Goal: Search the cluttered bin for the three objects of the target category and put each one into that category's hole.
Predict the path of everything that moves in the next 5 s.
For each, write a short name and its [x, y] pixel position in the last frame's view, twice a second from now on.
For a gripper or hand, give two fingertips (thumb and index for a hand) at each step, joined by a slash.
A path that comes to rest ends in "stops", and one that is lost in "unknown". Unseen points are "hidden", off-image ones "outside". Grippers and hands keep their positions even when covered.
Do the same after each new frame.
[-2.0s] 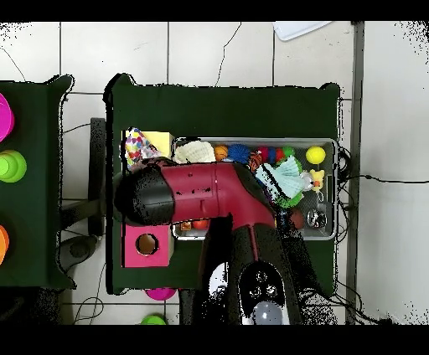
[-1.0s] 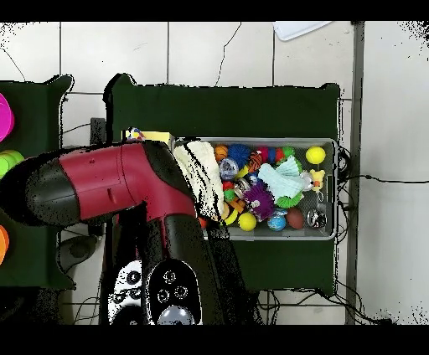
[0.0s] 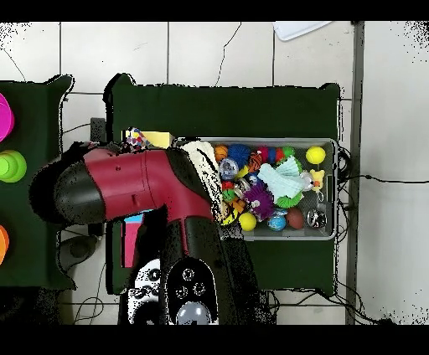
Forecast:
gripper: [126, 144]/[126, 144] [132, 146]/[132, 146] [145, 155]/[145, 155] [150, 159]/[150, 159] [148, 162]/[148, 162] [146, 160]/[146, 160] [143, 158]/[143, 158] [141, 164]/[141, 164] [146, 172]/[146, 172] [148, 170]/[148, 170] [151, 163]/[151, 163]

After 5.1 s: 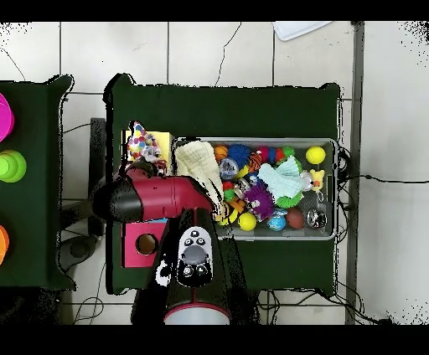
hand on the left: outside outside outside outside outside outside outside [94, 51]/[85, 67] [106, 80]/[97, 102] outside outside
hand on the right: outside outside outside outside outside outside outside [145, 45]/[157, 52] [137, 76]/[153, 82] [136, 84]/[150, 88] [136, 84]/[150, 88]
gripper: [152, 162]/[152, 162] [153, 149]/[153, 149] [150, 146]/[150, 146] [151, 142]/[151, 142] [151, 141]/[151, 141] [153, 142]/[153, 142] [152, 145]/[152, 145] [149, 146]/[149, 146] [141, 140]/[141, 140] stops

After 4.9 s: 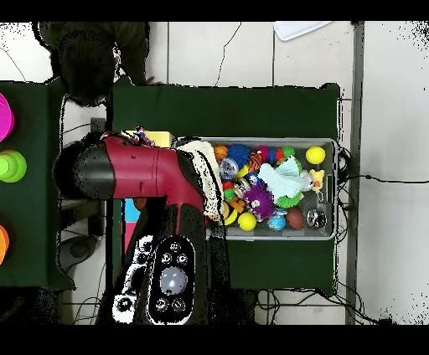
gripper: [137, 138]/[137, 138] [147, 139]/[147, 139] [157, 141]/[157, 141] [159, 139]/[159, 139] [163, 143]/[163, 143] [163, 149]/[163, 149] [160, 151]/[160, 151] [157, 152]/[157, 152] [152, 154]/[152, 154] [154, 156]/[154, 156] [157, 147]/[157, 147]

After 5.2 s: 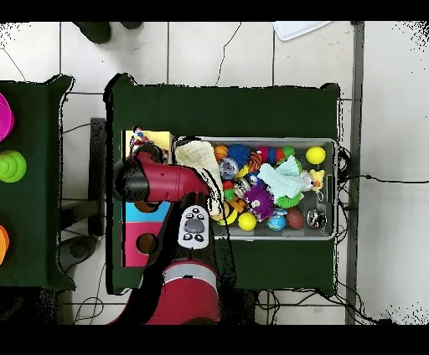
green plastic cup: [10, 166] [8, 173] [1, 186] [1, 183] stops
hand on the left: outside [17, 158]/[14, 187] [6, 171]/[0, 186] outside [106, 65]/[103, 71] [99, 114]/[94, 123] [89, 180]/[82, 192] outside outside outside [103, 238]/[107, 247]
gripper: [157, 143]/[157, 143] [157, 142]/[157, 142] [156, 144]/[156, 144] [151, 152]/[151, 152] [144, 150]/[144, 150] [140, 143]/[140, 143] [135, 132]/[135, 132] [131, 116]/[131, 116] [134, 117]/[134, 117] [136, 115]/[136, 115] [137, 108]/[137, 108]

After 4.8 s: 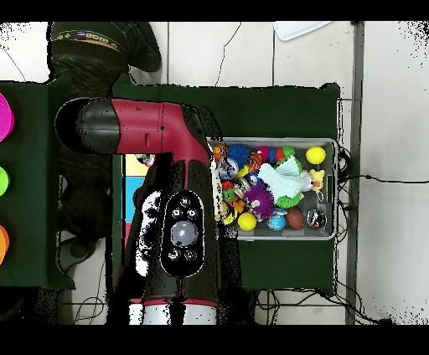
magenta plastic bowl: hidden [113, 251] [113, 250] hidden hidden [68, 24] hidden hidden hidden hidden hidden
hand on the left: outside [102, 238]/[107, 246] [97, 215]/[98, 226] [92, 142]/[88, 155] [99, 84]/[95, 94] outside outside outside outside outside outside
hand on the right: outside outside outside outside [117, 52]/[121, 57] [89, 23]/[95, 29] outside outside outside outside outside
gripper: [136, 111]/[136, 111] [140, 105]/[140, 105] [154, 100]/[154, 100] [162, 101]/[162, 101] [158, 105]/[158, 105] [146, 110]/[146, 110] [148, 114]/[148, 114] [155, 122]/[155, 122] [158, 132]/[158, 132] [157, 139]/[157, 139] [156, 143]/[156, 143]

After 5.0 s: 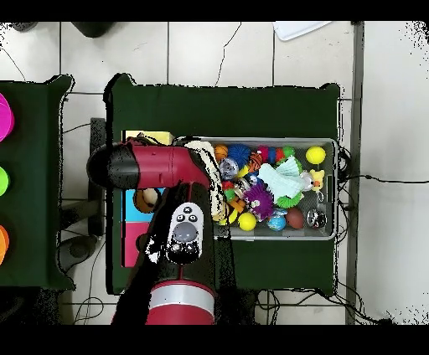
gripper: [156, 142]/[156, 142] [156, 143]/[156, 143] [156, 143]/[156, 143] [152, 145]/[152, 145] [142, 151]/[142, 151] [142, 152]/[142, 152] [142, 152]/[142, 152] [142, 152]/[142, 152] [143, 149]/[143, 149] [147, 142]/[147, 142] [147, 142]/[147, 142]

